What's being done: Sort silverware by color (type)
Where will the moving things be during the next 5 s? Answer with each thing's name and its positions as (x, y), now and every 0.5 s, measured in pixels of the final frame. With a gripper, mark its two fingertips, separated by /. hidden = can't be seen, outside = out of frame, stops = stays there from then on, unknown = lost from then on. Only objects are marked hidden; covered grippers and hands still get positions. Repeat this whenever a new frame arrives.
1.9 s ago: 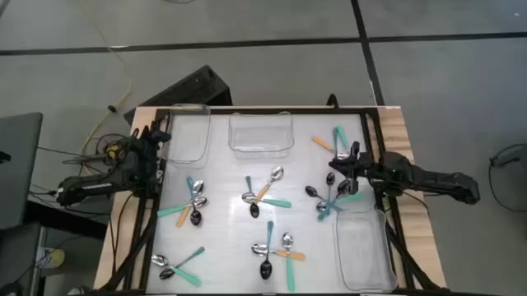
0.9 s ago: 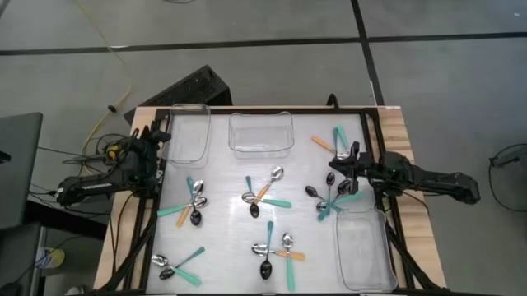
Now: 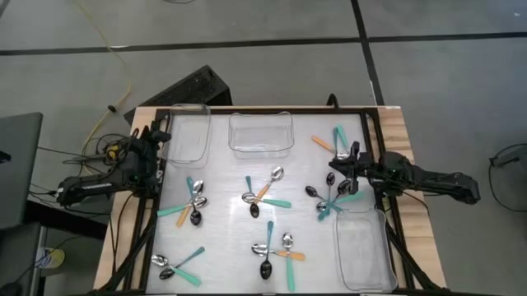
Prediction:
robot's left gripper: (149, 125)/(155, 121) (149, 125)/(155, 121) (149, 125)/(155, 121) (149, 125)/(155, 121) (151, 124)/(157, 121) (157, 123)/(163, 120) (159, 122)/(165, 121) (160, 123)/(166, 121) (161, 124)/(167, 122) (163, 125)/(171, 124) (172, 127)/(179, 127)
robot's right gripper: (328, 164)/(328, 163) (328, 164)/(328, 163) (328, 164)/(328, 163) (328, 164)/(328, 163) (328, 164)/(328, 163) (331, 159)/(331, 157) (327, 150)/(328, 149) (323, 156)/(326, 152) (320, 183)/(326, 181) (325, 188)/(330, 185) (325, 191)/(330, 188)

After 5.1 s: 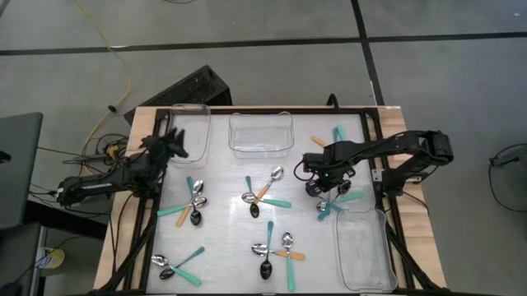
black spoon with blue handle: (329, 192) (329, 192) (329, 192) (329, 192) (330, 192) (331, 192) (331, 188) (318, 160) (278, 120) (268, 129) (265, 139)
robot's left gripper: (180, 129)/(186, 131) (195, 140)/(199, 145) stops
robot's right gripper: (325, 191)/(330, 188) (325, 190)/(330, 187) (325, 190)/(331, 189) (331, 192)/(339, 190) (325, 189)/(333, 188) (327, 191)/(334, 190) (326, 183)/(326, 183) (312, 151)/(312, 151) (275, 114)/(275, 113) (252, 125)/(253, 124) (259, 137)/(259, 134)

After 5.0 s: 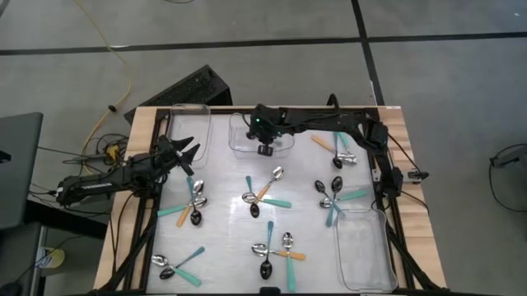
robot's left gripper: (194, 139)/(200, 145) (194, 139)/(200, 145) (194, 139)/(200, 145) (194, 139)/(200, 145) (193, 137)/(199, 144) (204, 153)/(207, 162) (209, 156)/(212, 164) (239, 163)/(242, 171) (268, 172)/(271, 180) (268, 176)/(272, 184) (265, 180)/(268, 188)
robot's right gripper: (259, 137)/(259, 134) (261, 136)/(263, 128) (300, 171)/(303, 164) (331, 171)/(337, 170) (319, 188)/(324, 186) (297, 193)/(300, 190) (291, 185)/(293, 181) (297, 191)/(298, 186) (307, 209)/(307, 203) (307, 207)/(307, 201) (304, 202)/(304, 196)

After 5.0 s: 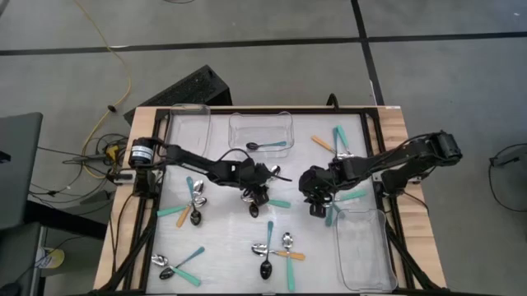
silver spoon with orange handle: (266, 183) (268, 183) (268, 184) (268, 184) (268, 183) (268, 181) (280, 178) (283, 160) (249, 149) (207, 140) (183, 136)
silver spoon with mint handle: (265, 201) (259, 197) (259, 197) (259, 197) (258, 197) stops
black spoon with blue handle: (251, 198) (246, 192) (246, 192) (246, 192) (246, 191) stops
robot's left gripper: (265, 180)/(268, 188) (269, 180)/(270, 183) (283, 178)/(283, 178) (272, 181)/(273, 185) (264, 178)/(268, 189) (263, 182)/(264, 185) (278, 178)/(279, 181) (285, 165)/(285, 167) (230, 123)/(231, 125) (188, 126)/(189, 127) (186, 129)/(191, 131)
robot's right gripper: (304, 202)/(304, 196) (304, 203)/(304, 197) (306, 205)/(307, 200) (306, 205)/(306, 200) (306, 204)/(306, 199) (306, 205)/(306, 200) (307, 208)/(308, 203) (311, 205)/(311, 199) (305, 197)/(306, 191) (298, 191)/(298, 185) (298, 193)/(299, 186)

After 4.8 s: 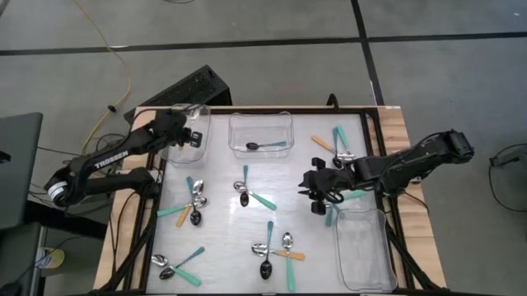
black spoon with blue handle: (328, 197) (328, 197) (328, 197) (328, 197) (328, 197) (329, 197) (324, 193) (279, 150) (270, 148) (261, 147) (254, 146)
robot's left gripper: (187, 129)/(189, 130) (189, 128)/(196, 131) (226, 136)/(229, 143) (244, 162)/(244, 171) (245, 159)/(246, 168) (245, 151)/(246, 160) (245, 150)/(246, 159) (243, 155)/(244, 164) (240, 163)/(241, 172) stops
robot's right gripper: (298, 193)/(299, 187) (299, 195)/(299, 189) (306, 210)/(306, 205) (323, 194)/(326, 190) (324, 190)/(328, 187) (325, 196)/(329, 193) (319, 189)/(319, 189) (277, 147)/(277, 146) (258, 128)/(259, 127) (259, 134)/(260, 132) (302, 152)/(305, 144)

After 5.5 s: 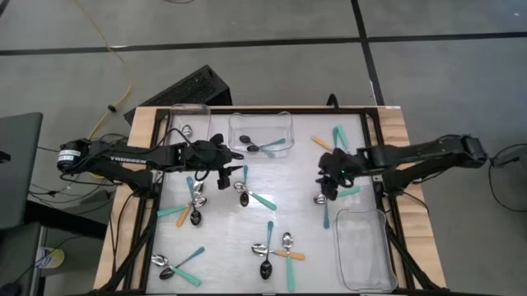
silver spoon with mint handle: (346, 146) (346, 146) (346, 146) (346, 146) (346, 146) (346, 146) (347, 136) (330, 149) (352, 204) (359, 232) (360, 243)
robot's right gripper: (315, 182)/(318, 175) (316, 186)/(319, 179) (317, 186)/(320, 180) (336, 164)/(341, 158) (343, 143)/(350, 140) (342, 151)/(349, 148) (350, 139)/(351, 138) (329, 140)/(330, 139) (344, 215)/(343, 213) (357, 237)/(355, 236) (362, 243)/(359, 242)

